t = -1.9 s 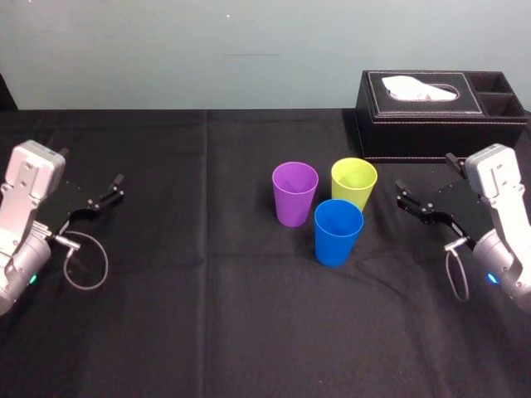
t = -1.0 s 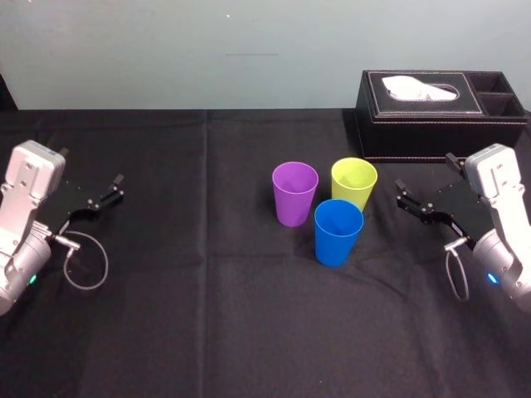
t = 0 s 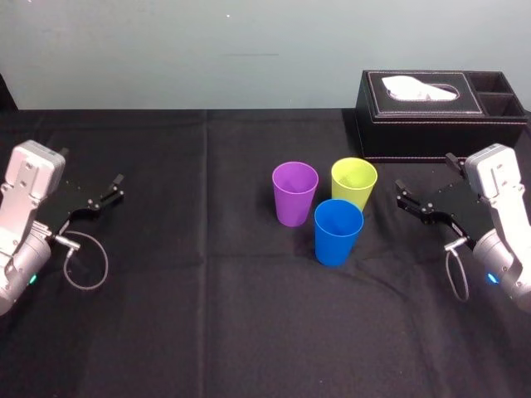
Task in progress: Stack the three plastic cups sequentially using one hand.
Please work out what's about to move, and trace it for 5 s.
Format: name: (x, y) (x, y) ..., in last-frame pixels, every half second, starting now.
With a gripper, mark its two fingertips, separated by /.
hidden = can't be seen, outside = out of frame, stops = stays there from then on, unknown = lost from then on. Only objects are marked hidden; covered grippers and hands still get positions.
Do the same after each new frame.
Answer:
robot's right gripper: (399, 182)/(445, 159) (413, 179)/(461, 155) (412, 188)/(459, 159) (387, 224)/(426, 192) (362, 259)/(399, 225) (345, 261)/(382, 229) (335, 255)/(372, 225) (328, 248)/(365, 220) (320, 244)/(357, 217) (313, 239)/(349, 212) (315, 237)/(347, 214)

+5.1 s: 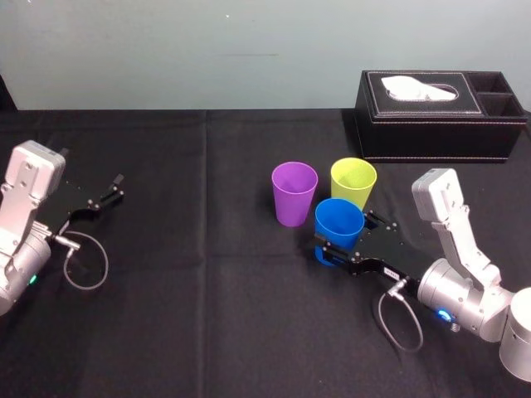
blue plastic cup: (338, 231) (338, 231) (350, 214) (346, 184) (329, 163) (317, 155) (304, 147) (303, 150) (301, 153) (300, 157) (297, 173)
robot's right gripper: (317, 236)/(346, 214) (318, 235)/(345, 215) (330, 219)/(359, 198) (327, 186)/(358, 164) (303, 166)/(333, 145) (290, 156)/(320, 137) (284, 151)/(313, 132) (282, 152)/(311, 133) (281, 156)/(310, 138) (280, 161)/(308, 142) (280, 162)/(309, 143)

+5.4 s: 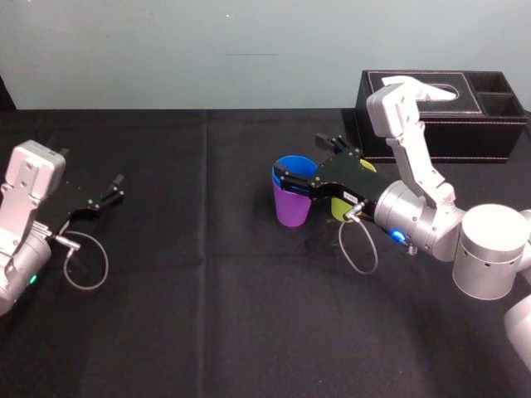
robot's right gripper: (276, 166)/(315, 140) (287, 164)/(328, 139) (338, 174)/(382, 152) (349, 195)/(391, 176) (342, 210)/(383, 192) (338, 212)/(376, 194) (331, 205)/(369, 188) (329, 193)/(367, 176) (323, 191)/(360, 173) (327, 189)/(358, 174) (329, 187)/(357, 175)

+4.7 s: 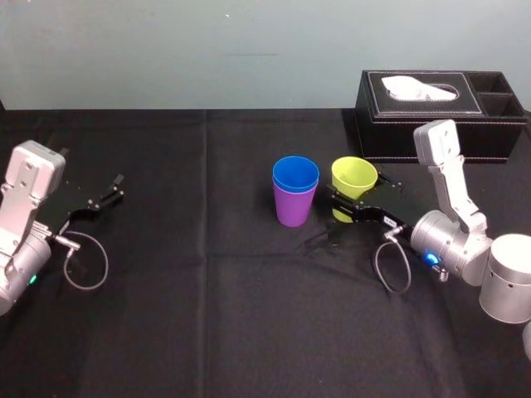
lime green plastic cup: (353, 188) (353, 188) (363, 169) (355, 155) (332, 149) (309, 143) (301, 143) (301, 146) (300, 155) (298, 168) (295, 181)
robot's right gripper: (328, 188)/(356, 175) (329, 187)/(357, 175) (340, 170)/(371, 158) (335, 137)/(368, 123) (300, 131)/(332, 114) (279, 142)/(310, 124) (274, 144)/(304, 127) (276, 147)/(305, 130) (276, 152)/(305, 135) (274, 153)/(306, 135) (271, 155)/(311, 133)

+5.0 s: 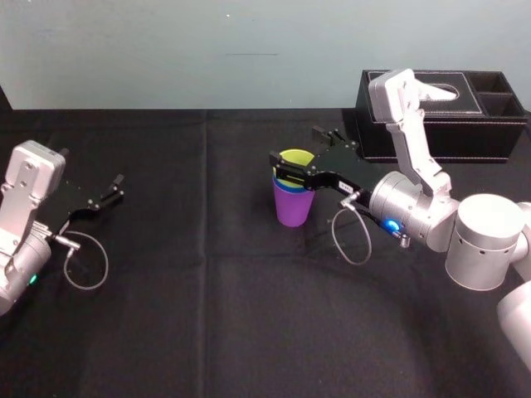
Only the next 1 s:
robot's right gripper: (271, 155)/(311, 133) (284, 150)/(325, 127) (344, 154)/(386, 135)

